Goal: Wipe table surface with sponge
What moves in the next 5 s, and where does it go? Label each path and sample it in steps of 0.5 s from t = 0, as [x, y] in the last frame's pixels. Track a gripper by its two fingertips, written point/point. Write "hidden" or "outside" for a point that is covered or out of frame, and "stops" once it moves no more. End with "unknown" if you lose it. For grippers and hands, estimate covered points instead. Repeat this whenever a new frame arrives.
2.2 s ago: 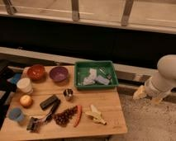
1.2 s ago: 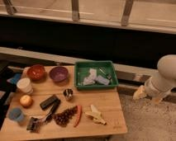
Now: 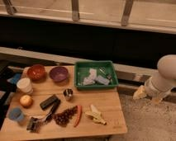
robot's right gripper: [136, 97]/[156, 103] [136, 97]/[156, 103] [123, 86]/[142, 88] [119, 83]/[138, 85] [115, 76]/[132, 77] [108, 69]/[124, 70] [108, 69]/[124, 70] [102, 65]/[117, 65] [96, 67]/[109, 67] [94, 69]/[108, 70] [94, 69]/[107, 69]

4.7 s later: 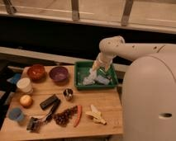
robot's right gripper: [94, 69]/[108, 69] [93, 70]/[106, 70] [92, 73]/[104, 73] [92, 74]/[104, 74] [93, 74]/[105, 76] [93, 74]/[104, 75] [93, 75]/[105, 76] [96, 75]/[107, 75] [99, 76]/[111, 77] [103, 79]/[115, 81] [104, 80]/[115, 83]

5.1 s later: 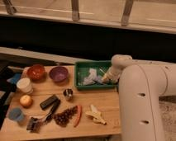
blue sponge: [102, 80] [101, 80] [97, 78] [95, 76] [94, 74] [96, 76] [97, 79] [95, 80] [92, 86] [95, 91] [97, 93]
white cloth: [90, 78] [90, 77] [86, 77] [85, 77] stops
robot's right gripper: [104, 80]/[115, 83] [106, 81]/[110, 82] [104, 77]/[105, 77] [103, 75]/[103, 75] [101, 72]/[102, 72] [102, 73]/[103, 73] [105, 76]/[105, 77] [102, 77]/[103, 77] [100, 83]/[101, 83] [105, 89]/[106, 89] [104, 89]/[105, 89]

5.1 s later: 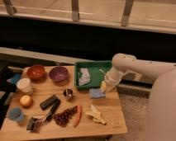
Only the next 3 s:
blue sponge: [97, 93] [100, 97] [103, 99] [107, 102] [109, 102] [107, 100] [106, 100]
robot's right gripper: [105, 90]/[106, 90] [109, 96]/[110, 96] [110, 96]/[111, 96] [115, 100]/[116, 100] [118, 99]/[119, 100] [114, 98]/[115, 98] [114, 98]/[115, 99]

